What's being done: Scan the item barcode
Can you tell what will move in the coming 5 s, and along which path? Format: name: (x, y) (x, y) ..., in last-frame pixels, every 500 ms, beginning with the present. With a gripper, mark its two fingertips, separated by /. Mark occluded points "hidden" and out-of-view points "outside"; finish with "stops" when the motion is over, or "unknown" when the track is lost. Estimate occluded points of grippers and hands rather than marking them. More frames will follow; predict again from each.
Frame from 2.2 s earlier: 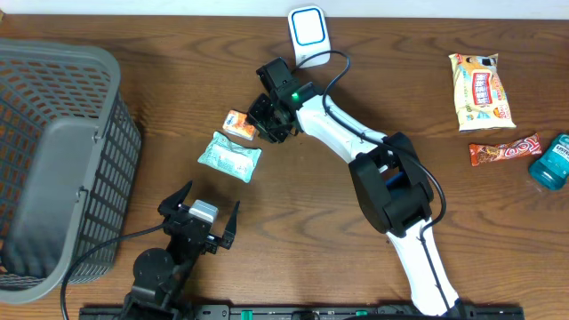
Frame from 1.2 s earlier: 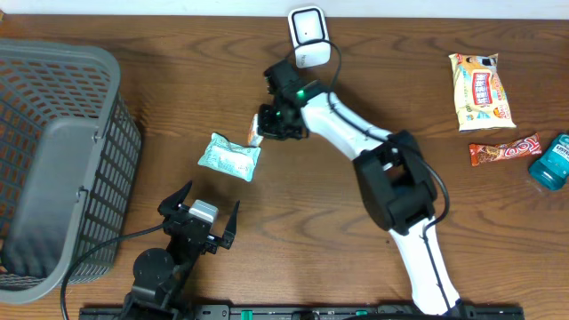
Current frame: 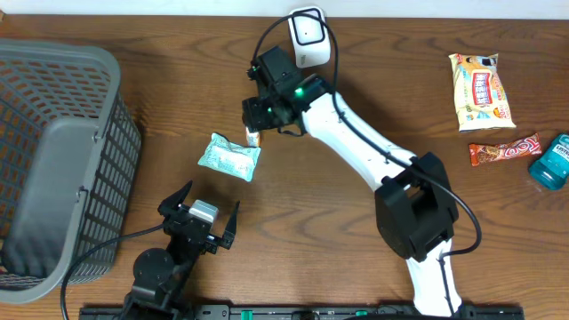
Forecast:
small orange tissue pack: (253, 130) hidden hidden hidden (285, 143) (278, 137) (271, 131) (270, 144) (267, 163) (269, 170) (279, 160)
robot's right gripper: (244, 120)/(265, 115) (252, 133)/(262, 130) (265, 132)/(266, 132) (288, 135)/(289, 134) (287, 145)/(286, 144) (271, 139)/(271, 137) (272, 132)/(271, 131) (280, 151)/(280, 150) (274, 168)/(274, 167) (267, 182)/(267, 181) (271, 177)/(271, 177)

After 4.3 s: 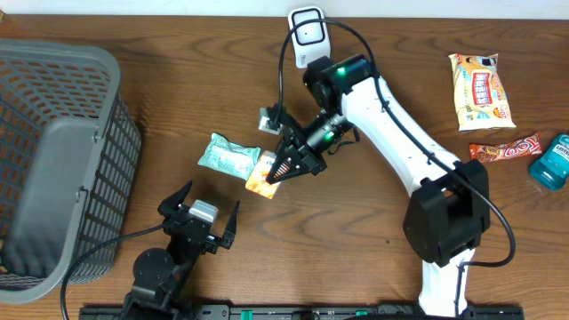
small orange tissue pack: (265, 174) (275, 164) (285, 154) (292, 131) (295, 92) (296, 44) (306, 36) (305, 34) (302, 36) (300, 36) hidden
robot's right gripper: (268, 179)/(268, 179) (268, 181)/(268, 180) (276, 158)/(277, 158) (291, 150)/(291, 151) (294, 83)/(295, 84) (297, 30)/(297, 31) (306, 36)/(306, 37) (309, 30)/(309, 31) (309, 29)/(309, 30) (298, 32)/(298, 33) (304, 21)/(304, 22)

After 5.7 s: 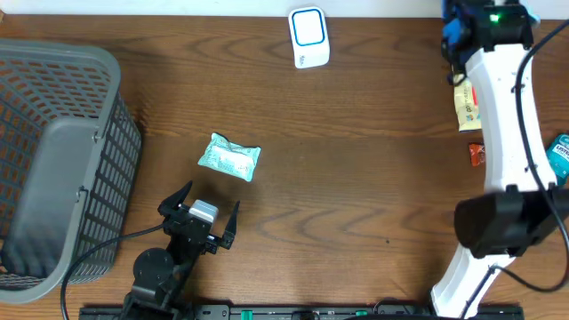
mint green wipes packet: (229, 157) (229, 157) (229, 157) (229, 157) (229, 157) (229, 157) (229, 157) (261, 147) (293, 140) (310, 138) (310, 139)
robot's right gripper: (490, 68)/(491, 69) (522, 148)/(542, 172) (478, 104)/(506, 137) (388, 79)/(422, 102) (260, 128)/(289, 116) (219, 148)/(238, 120) (227, 160)/(235, 146) (257, 146)/(258, 146) (310, 138)/(322, 136) (316, 97)/(361, 92) (305, 122)/(334, 112)

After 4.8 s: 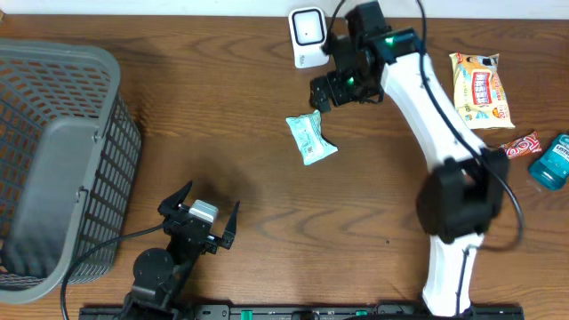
mint green wipes packet: (310, 138) (310, 140) (309, 142) (309, 144) (312, 151) (341, 128) (341, 122) (313, 159) hidden hidden hidden
robot's right gripper: (311, 106)/(346, 95) (294, 121)/(318, 112) (305, 130)/(316, 122) (300, 133)/(306, 126) (305, 136)/(305, 136) (339, 108)/(339, 108) (338, 97)/(338, 97) (307, 128)/(307, 128) (318, 73)/(318, 73) (299, 20)/(299, 20) outside

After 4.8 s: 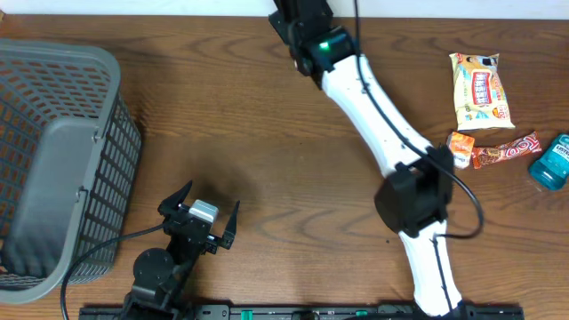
mint green wipes packet: hidden hidden (302, 27) hidden (300, 18) (296, 23) (300, 25) (317, 34) (352, 74) (370, 97) (368, 98)
robot's right gripper: outside outside (293, 18)/(293, 18) (284, 10)/(284, 10) outside (277, 35)/(277, 35) (280, 29)/(280, 29) (299, 21)/(299, 21) (415, 3)/(415, 3) (450, 50)/(475, 45) (365, 86)/(385, 101)

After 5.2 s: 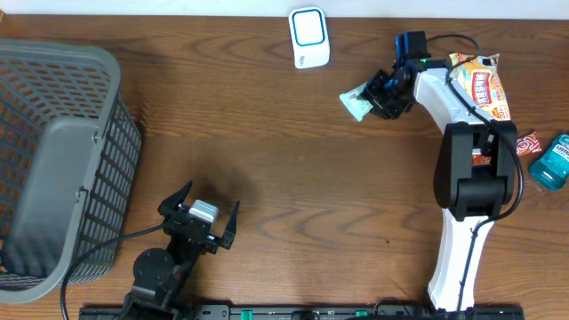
mint green wipes packet: (367, 98) (399, 105) (473, 115) (478, 117) stops
yellow snack bag: (481, 92) (481, 92) (504, 94) (511, 93) stops
robot's right gripper: (361, 98)/(370, 108) (401, 109)/(401, 109) (466, 106)/(499, 130) (508, 33)/(556, 58) (542, 116)/outside (514, 215)/outside (495, 246)/outside (463, 212)/(539, 209) (431, 175)/(489, 170) (415, 179)/(466, 174) (413, 182)/(461, 179)

